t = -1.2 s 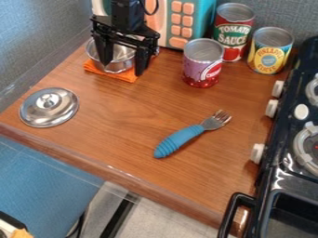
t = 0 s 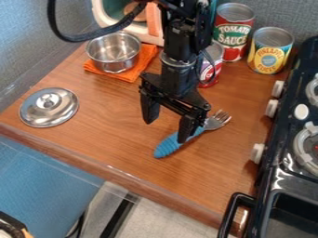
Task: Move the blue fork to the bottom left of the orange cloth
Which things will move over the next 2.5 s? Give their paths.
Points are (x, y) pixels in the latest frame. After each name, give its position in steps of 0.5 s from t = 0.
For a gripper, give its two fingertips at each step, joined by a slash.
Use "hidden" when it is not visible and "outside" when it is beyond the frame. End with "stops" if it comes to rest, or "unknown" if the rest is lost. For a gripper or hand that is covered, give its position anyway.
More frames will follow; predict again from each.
blue-handled fork: (191, 134) (192, 135) (192, 136) (176, 118) (150, 108) (129, 105)
black robot gripper: (149, 123)/(181, 143) (155, 133)/(181, 149) (161, 142)/(180, 155) (146, 130)/(163, 139) (123, 121)/(139, 129) (105, 118)/(121, 125)

